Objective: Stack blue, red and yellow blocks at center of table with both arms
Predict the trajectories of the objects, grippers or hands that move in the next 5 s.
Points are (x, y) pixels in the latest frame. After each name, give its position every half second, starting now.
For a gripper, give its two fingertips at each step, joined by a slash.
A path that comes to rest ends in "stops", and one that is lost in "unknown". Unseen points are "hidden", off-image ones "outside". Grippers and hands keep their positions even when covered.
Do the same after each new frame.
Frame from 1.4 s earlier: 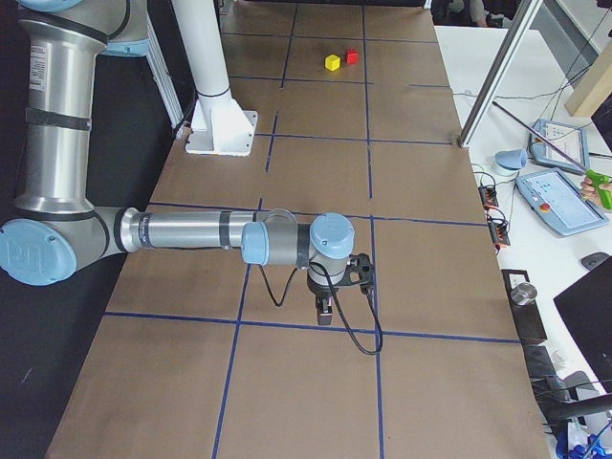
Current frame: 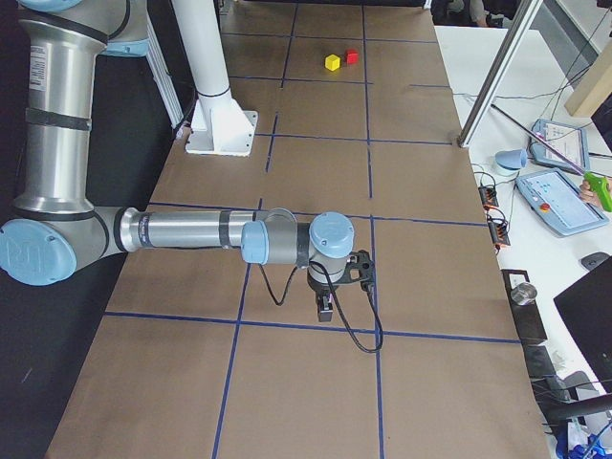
blue block: hidden hidden hidden (319, 242) (319, 242) (319, 242) (321, 236) (327, 209) (333, 181) (338, 155) (337, 135)
robot's right gripper: (319, 281)/(322, 314) (322, 269)/(329, 299) (323, 247)/(330, 274) (319, 231)/(325, 255) (317, 221)/(323, 243) (314, 223)/(320, 245) (312, 229)/(318, 250) (314, 233)/(318, 248) (330, 205)/(334, 217) (333, 147)/(333, 158) (334, 127)/(332, 136)

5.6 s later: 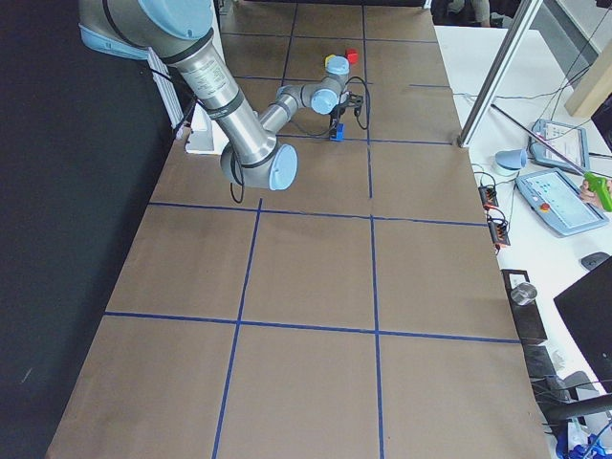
red block: (351, 56) (351, 56) (351, 56) (351, 56) (351, 56) (351, 56) (351, 56) (352, 57) (353, 57) (360, 59) (360, 73)
robot's left gripper: outside outside outside (336, 6)/(333, 11) (342, 27)/(342, 35) (346, 42)/(350, 51) (345, 47)/(349, 56) (346, 49)/(349, 59) (347, 53)/(349, 59) (356, 54)/(358, 60) (365, 62)/(366, 68)
robot's right gripper: (335, 128)/(333, 137) (333, 129)/(332, 139) (334, 118)/(332, 133) (338, 109)/(336, 126) (333, 124)/(333, 143) (333, 127)/(332, 146) (332, 126)/(331, 145) (332, 126)/(331, 145) (332, 126)/(331, 145) (332, 124)/(331, 144) (331, 129)/(330, 149)

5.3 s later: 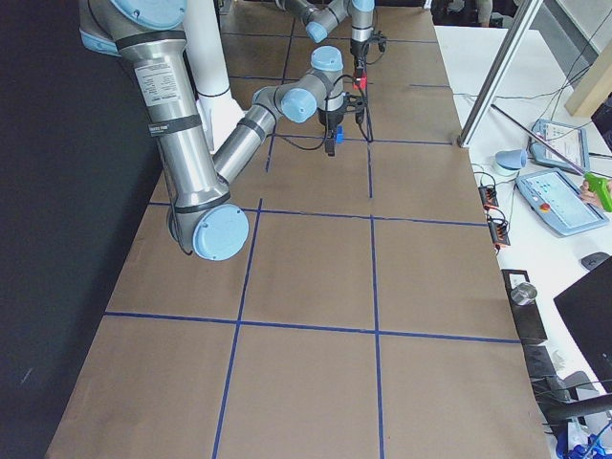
robot's left gripper: (356, 78)/(357, 84) (341, 110)/(341, 117) (341, 118)/(341, 127) (339, 120)/(339, 128) (338, 120)/(338, 128) (336, 119)/(337, 127) (335, 119)/(335, 127) (335, 119)/(335, 127) (335, 115)/(335, 128) (334, 96)/(334, 108) (337, 66)/(332, 77)
robot's right gripper: (334, 135)/(331, 155) (335, 147)/(332, 167) (335, 153)/(332, 173) stops

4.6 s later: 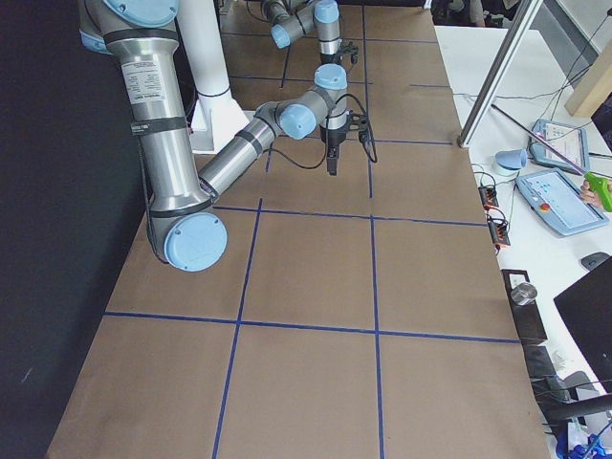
robot's left gripper: (335, 90)/(334, 101) (338, 62)/(332, 73) (340, 46)/(330, 56) (341, 43)/(331, 52) (340, 47)/(330, 55) (339, 51)/(330, 59) (337, 54)/(329, 61) (334, 57)/(326, 64) stops

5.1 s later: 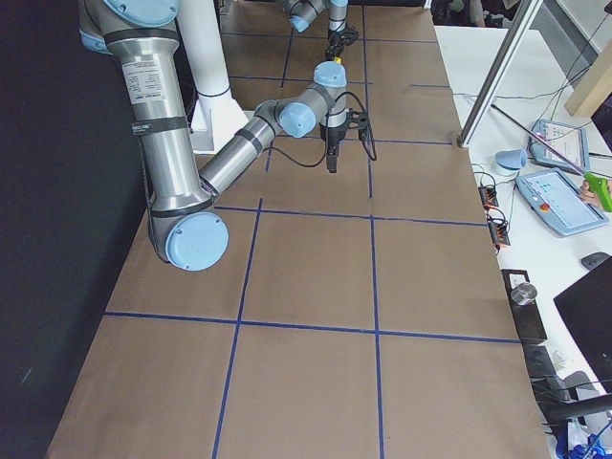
robot's left gripper: (336, 62)/(331, 67) (340, 72)/(336, 78) (338, 90)/(336, 97) (336, 103)/(336, 111) (335, 106)/(335, 114) (337, 106)/(338, 114) (337, 107)/(338, 115) (337, 107)/(338, 115) (338, 103)/(339, 116) (344, 87)/(345, 98) (341, 50)/(338, 60)
robot's right gripper: (335, 151)/(333, 171) (337, 150)/(335, 171) (339, 150)/(337, 172) (339, 151)/(337, 173) (339, 151)/(337, 173) (339, 151)/(337, 173) (339, 150)/(337, 173) (339, 150)/(337, 172) (339, 151)/(337, 173) (341, 151)/(339, 173) (345, 167)/(346, 191)

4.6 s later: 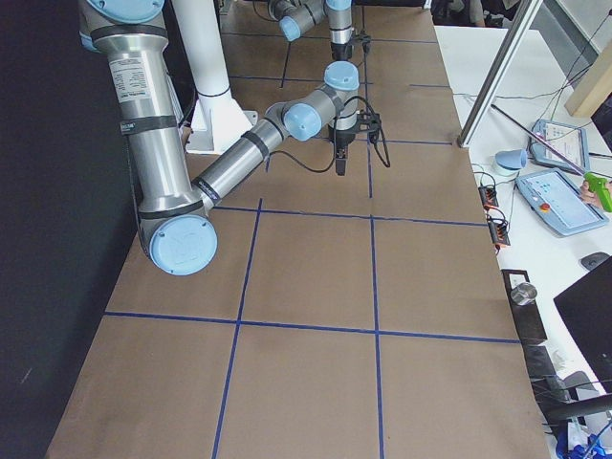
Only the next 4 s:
robot's left gripper: (344, 81)/(345, 92) (341, 41)/(337, 51) (345, 4)/(337, 12) outside outside outside outside stops
robot's right gripper: (342, 152)/(341, 175) (344, 173)/(347, 197) (332, 212)/(338, 239) (319, 252)/(325, 283) (308, 265)/(313, 298) (307, 268)/(311, 302) (310, 261)/(314, 294) (310, 259)/(315, 292) (309, 265)/(313, 298)

